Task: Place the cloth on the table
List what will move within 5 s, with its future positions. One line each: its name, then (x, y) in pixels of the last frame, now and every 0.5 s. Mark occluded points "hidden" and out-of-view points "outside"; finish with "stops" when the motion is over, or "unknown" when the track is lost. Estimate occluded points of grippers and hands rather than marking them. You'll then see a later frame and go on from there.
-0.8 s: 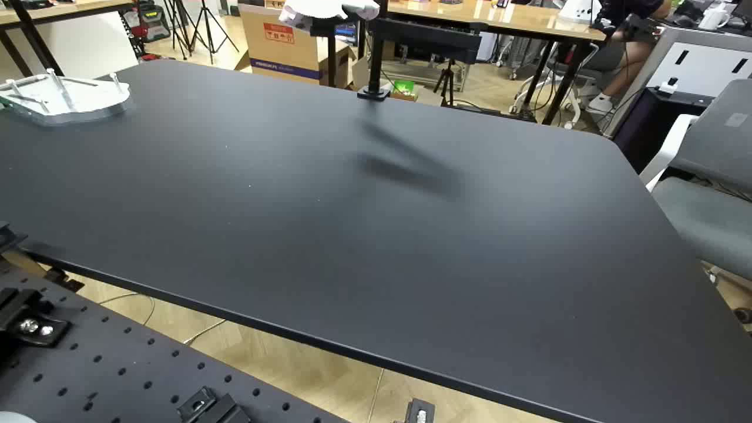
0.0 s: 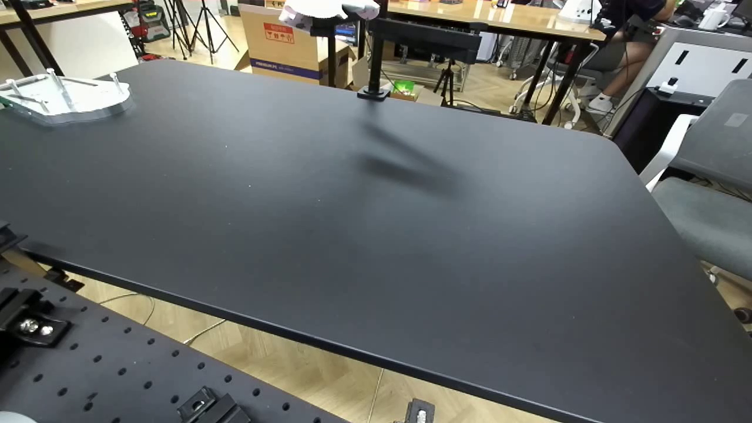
white patterned cloth: (327, 7) (327, 7) (327, 7) (327, 7) (327, 8) (327, 9) (324, 10) (307, 11) (288, 14) (273, 23) (274, 45)

